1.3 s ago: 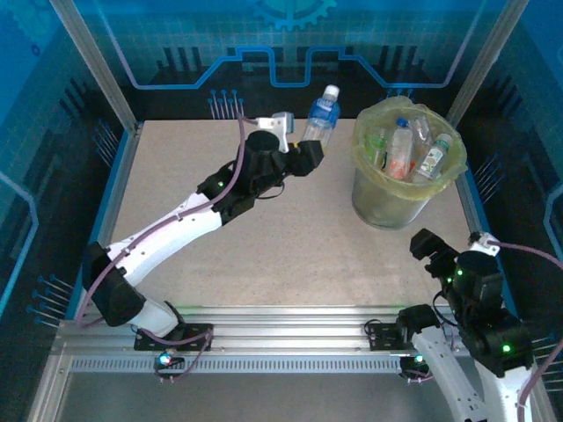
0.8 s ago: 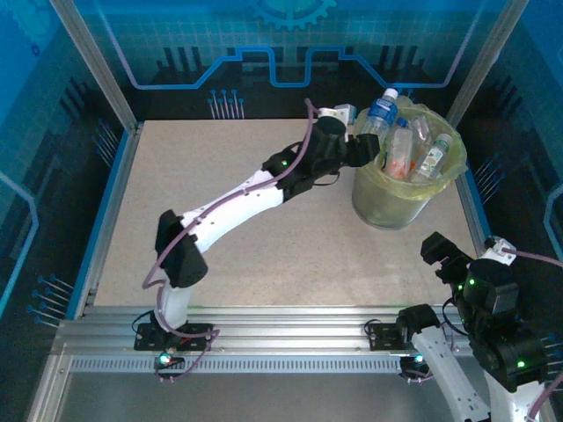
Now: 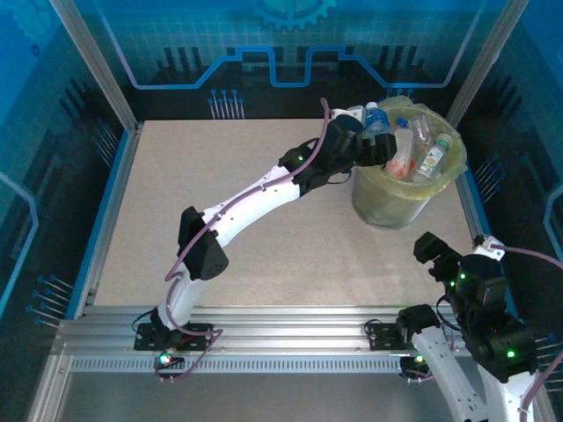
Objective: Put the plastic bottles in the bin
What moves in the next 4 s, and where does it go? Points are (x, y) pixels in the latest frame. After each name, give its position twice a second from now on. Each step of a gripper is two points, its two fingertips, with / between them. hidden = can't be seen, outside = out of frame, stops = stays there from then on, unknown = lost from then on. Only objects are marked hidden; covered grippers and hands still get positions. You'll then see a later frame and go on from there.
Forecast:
clear bottle with blue label: (378, 136) (378, 137) (377, 138) (376, 138) (376, 138) (376, 138) (370, 127) (364, 117) (362, 113)
bin with yellow liner: (405, 161) (405, 161) (405, 161) (405, 161) (405, 161) (405, 161) (397, 150) (391, 141) (388, 138)
robot's left gripper: (362, 147)/(390, 144) (357, 151)/(389, 149) (290, 162)/(321, 159) (222, 190)/(253, 182) (198, 188)/(230, 184) (200, 183)/(231, 183) (184, 187)/(216, 186) (174, 192)/(205, 190) (183, 196)/(212, 196)
robot's right gripper: (429, 235)/(458, 256) (426, 232)/(456, 253) (401, 241)/(433, 258) (366, 236)/(400, 236) (364, 223)/(398, 215) (378, 217)/(411, 214) (372, 206)/(403, 202) (365, 199)/(394, 193) (363, 198)/(391, 192)

